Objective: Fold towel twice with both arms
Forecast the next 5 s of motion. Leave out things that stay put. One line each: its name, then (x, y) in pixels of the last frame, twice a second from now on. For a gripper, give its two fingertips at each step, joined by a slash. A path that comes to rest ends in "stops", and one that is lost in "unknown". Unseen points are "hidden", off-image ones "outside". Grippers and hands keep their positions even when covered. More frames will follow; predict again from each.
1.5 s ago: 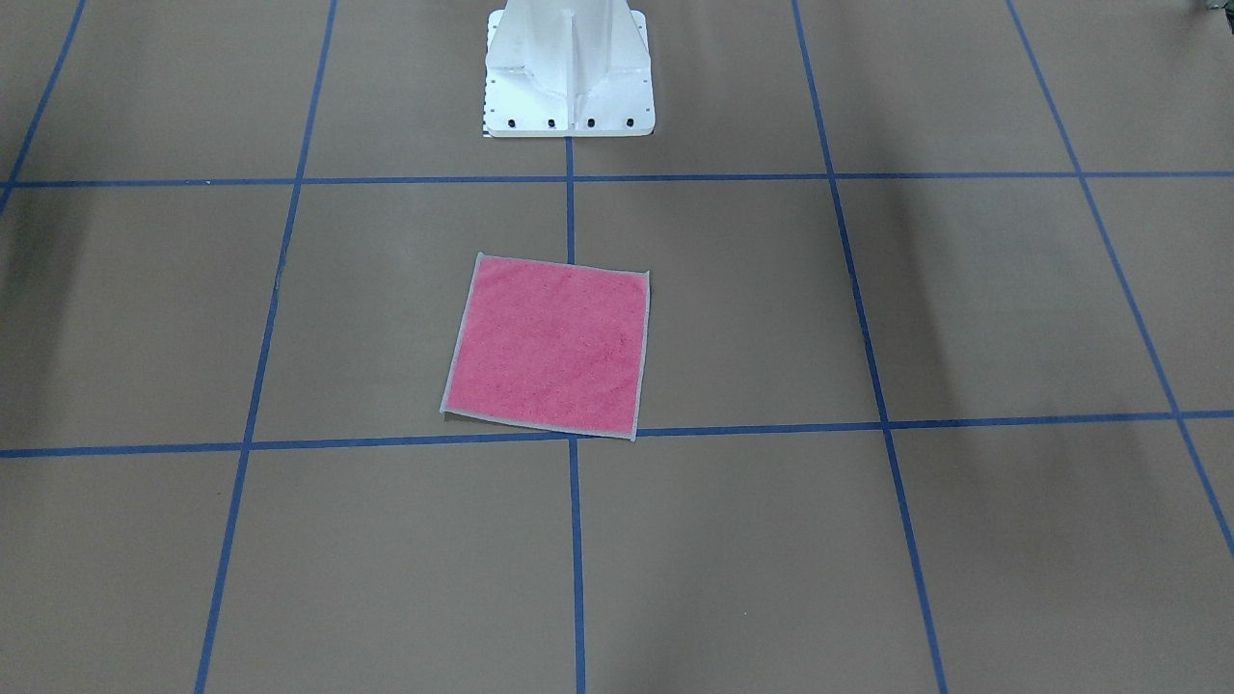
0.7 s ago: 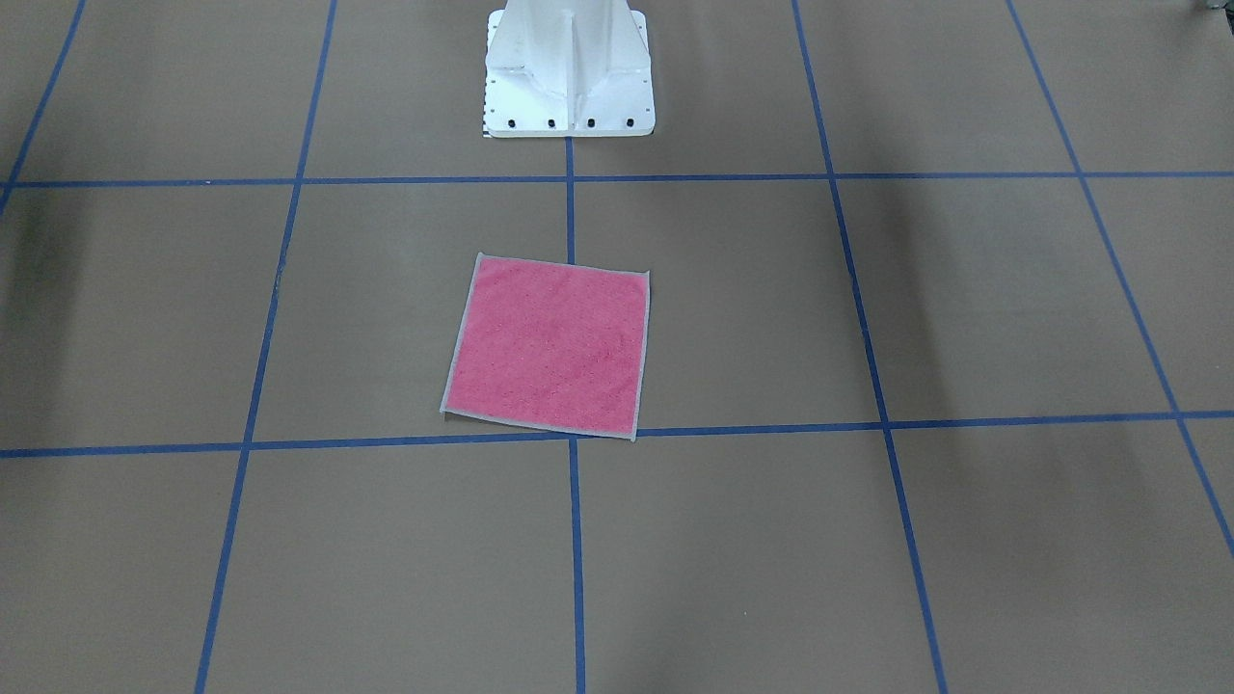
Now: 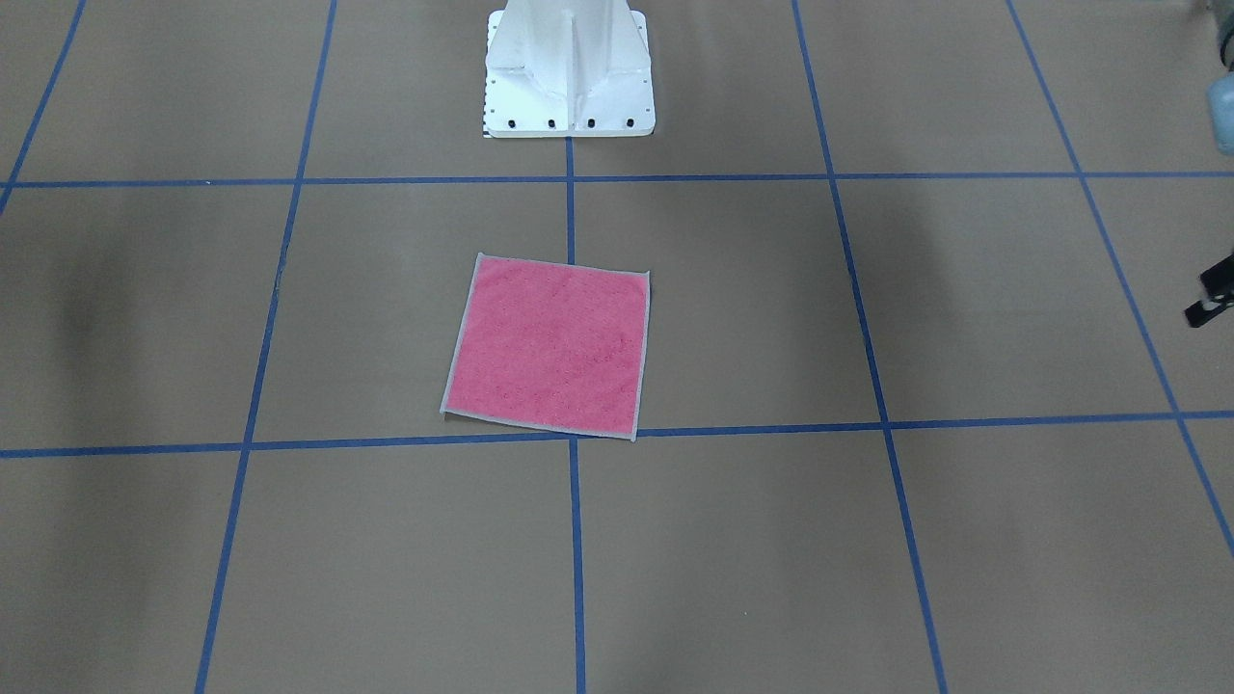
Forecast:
robot's left gripper: outside/(1194, 321) (992, 352)/(930, 342) (791, 324)/(732, 327) (679, 290)/(621, 296) (658, 280)/(602, 286) (649, 280)/(594, 286) (643, 283)/(596, 288) (637, 285)/(601, 289) (618, 287)/(617, 287) stops
robot's right gripper: outside (55, 347)/outside (125, 334)/(44, 360) (204, 327)/(130, 345) (262, 320)/(189, 337) (272, 319)/(198, 336) (274, 318)/(201, 335) (276, 318)/(202, 335) (294, 311)/(222, 328) (323, 299)/(253, 313) (414, 286)/(346, 290)

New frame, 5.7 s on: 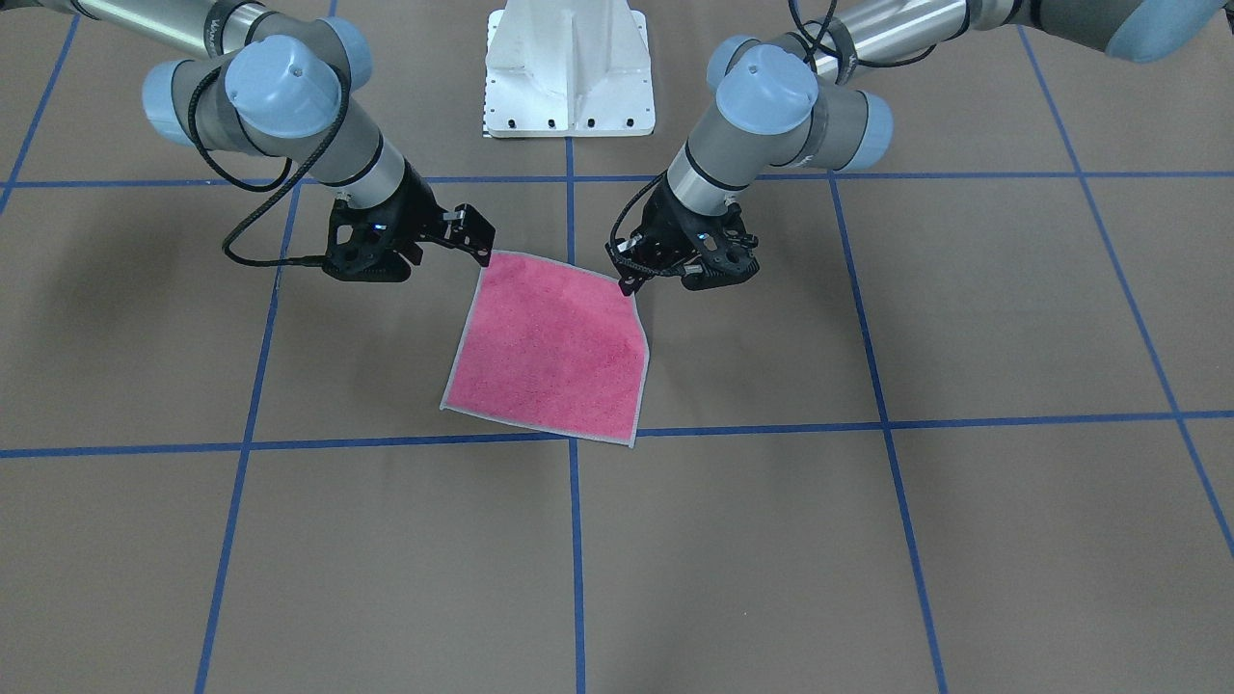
robot's right gripper: (487, 261)/(425, 260) (512, 246)/(454, 238) (513, 253)/(457, 240) (515, 252)/(459, 238) (517, 253)/(462, 239) (526, 250)/(473, 238) (523, 265)/(474, 246) (519, 275)/(477, 256) (520, 274)/(480, 256) (519, 269)/(492, 256) (510, 262)/(509, 262)

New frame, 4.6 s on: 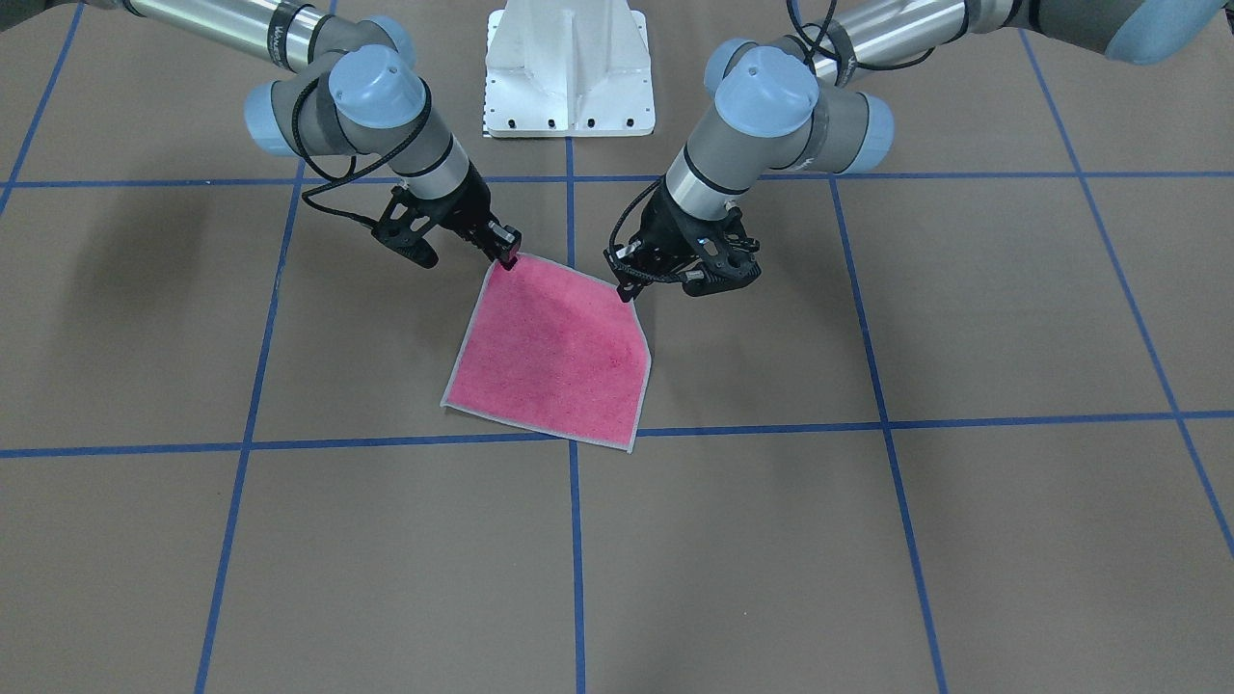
pink and grey towel: (551, 353) (552, 355) (553, 357) (551, 368) (548, 379) (546, 389) stops
robot's left gripper: (621, 300)/(621, 300) (622, 300)/(622, 300) (628, 312)/(627, 312) (623, 338)/(623, 338) (632, 368)/(632, 368) (622, 404)/(622, 405) (632, 417)/(632, 417) (634, 421)/(634, 421) (635, 425)/(635, 425) (629, 424)/(628, 425) (638, 421)/(618, 429)
robot's right gripper: (517, 268)/(496, 258) (511, 262)/(511, 262) (505, 279)/(505, 279) (484, 308)/(483, 307) (478, 343)/(477, 343) (471, 360)/(471, 360) (470, 371)/(470, 370) (466, 376)/(465, 375) (462, 380)/(462, 380) (471, 380)/(470, 379) (482, 388)/(458, 370)

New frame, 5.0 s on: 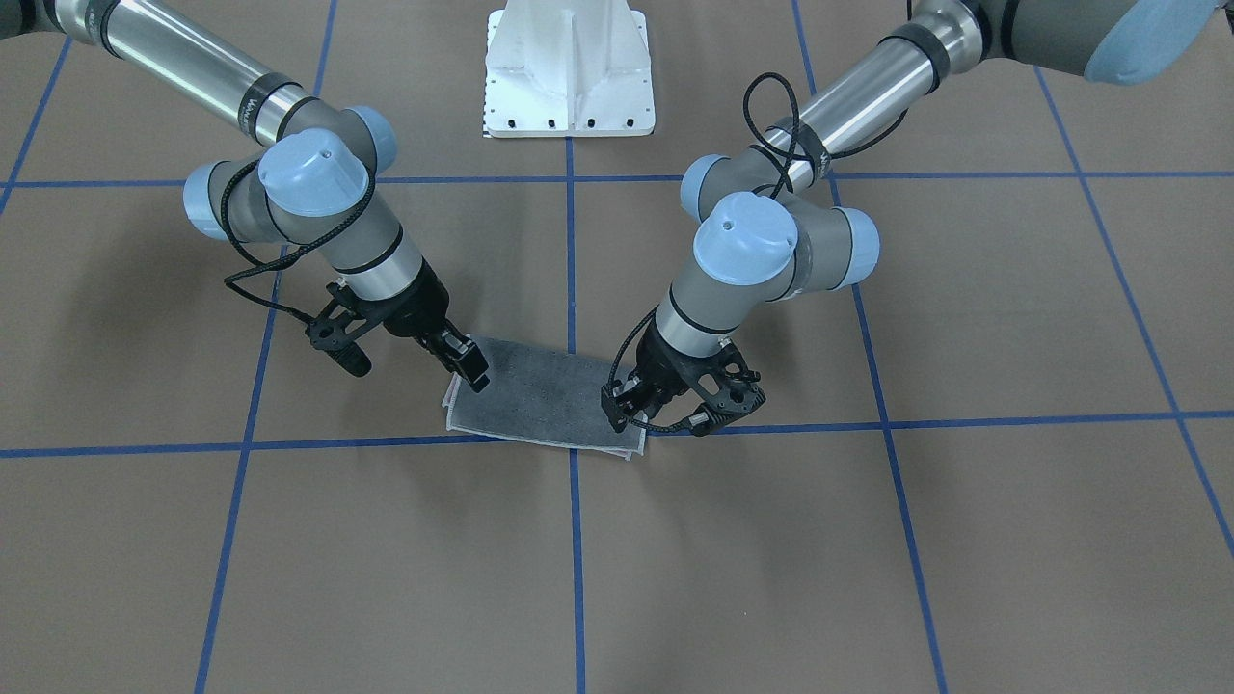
pink and grey towel: (548, 395) (548, 395) (548, 395) (548, 395) (548, 395) (548, 395) (548, 395) (548, 395) (552, 389) (562, 363) (574, 340)
robot's left gripper: (637, 421)/(619, 429) (656, 418)/(609, 439) (673, 431)/(625, 453) (680, 431)/(633, 454) stops
robot's right gripper: (482, 388)/(459, 371) (486, 391)/(445, 360) (485, 375)/(444, 341) (479, 359)/(444, 316) (488, 355)/(458, 313) (484, 360)/(459, 323) (478, 361)/(463, 336) (476, 356)/(468, 342) (479, 346)/(478, 345) (510, 301)/(509, 300) (566, 243)/(565, 243)

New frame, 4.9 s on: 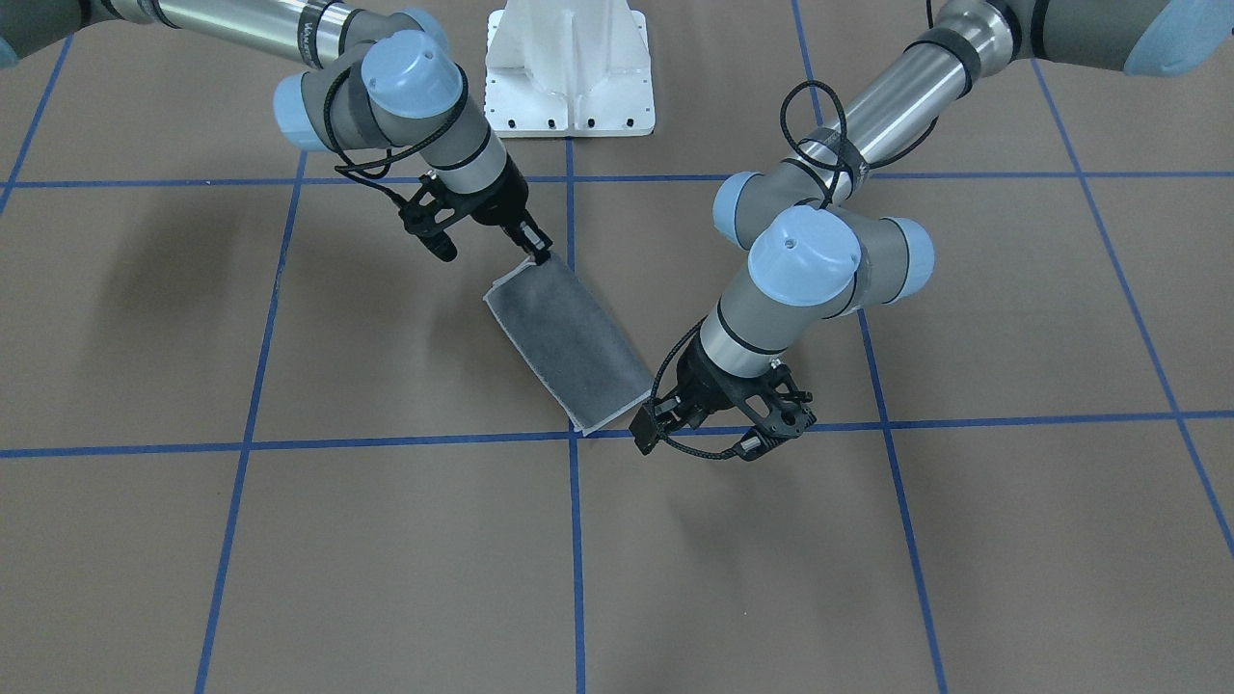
pink and grey towel: (569, 345) (587, 329) (605, 313) (619, 301) stops
robot's left gripper: (687, 429)/(641, 452) (690, 430)/(644, 453) (691, 430)/(645, 453) (700, 435)/(654, 459) (756, 435)/(712, 462) (798, 350)/(749, 370) (720, 272)/(669, 281) (683, 239)/(634, 247) (673, 235)/(633, 241) (653, 238)/(646, 239) (618, 219)/(617, 220)
robot's right gripper: (545, 260)/(544, 260) (622, 222)/(620, 222) (661, 227)/(640, 213) (657, 233)/(610, 206) (551, 276)/(502, 249) (453, 347)/(399, 325) (428, 374)/(368, 361) stops

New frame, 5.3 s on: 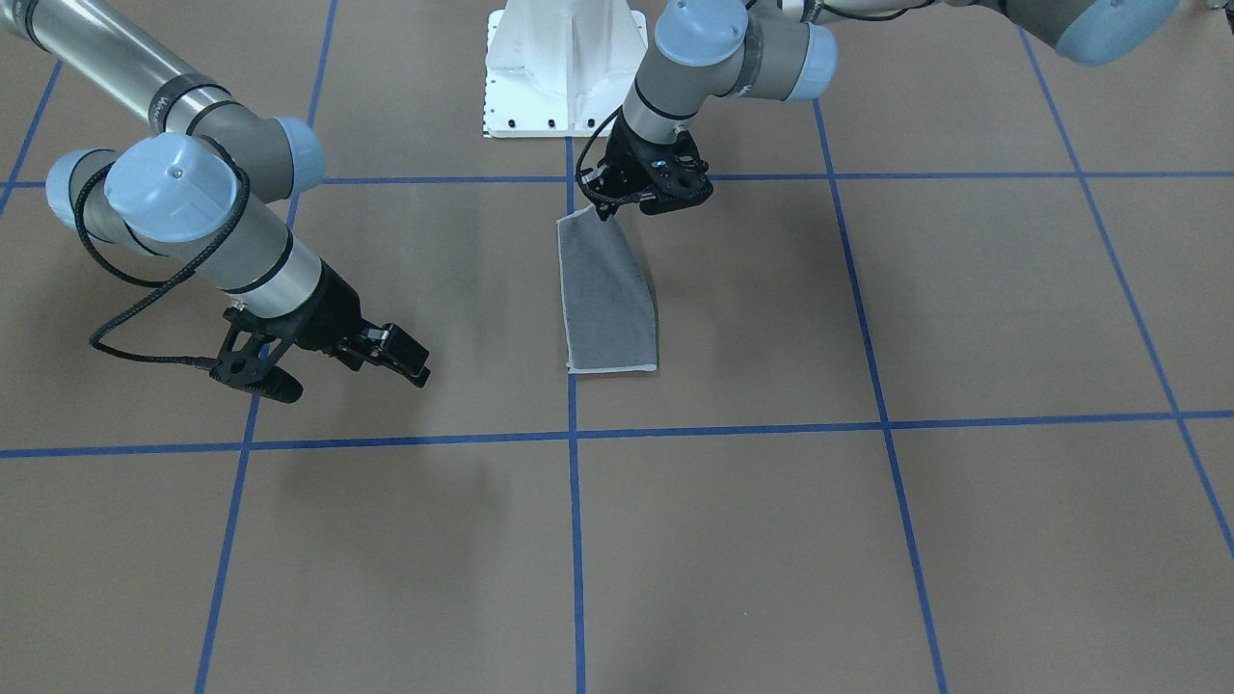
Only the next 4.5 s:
pink and grey towel: (605, 295) (614, 320) (618, 339) (616, 345) (613, 351) (612, 356) (613, 359) (616, 364) (621, 371) (625, 376)
robot's left gripper: (601, 218)/(600, 219) (614, 259)/(613, 260) (606, 309)/(605, 310) (588, 321)/(587, 321) (593, 349)/(592, 350) (596, 368)/(595, 369) (600, 371)/(599, 371) (618, 382)/(617, 382) stops

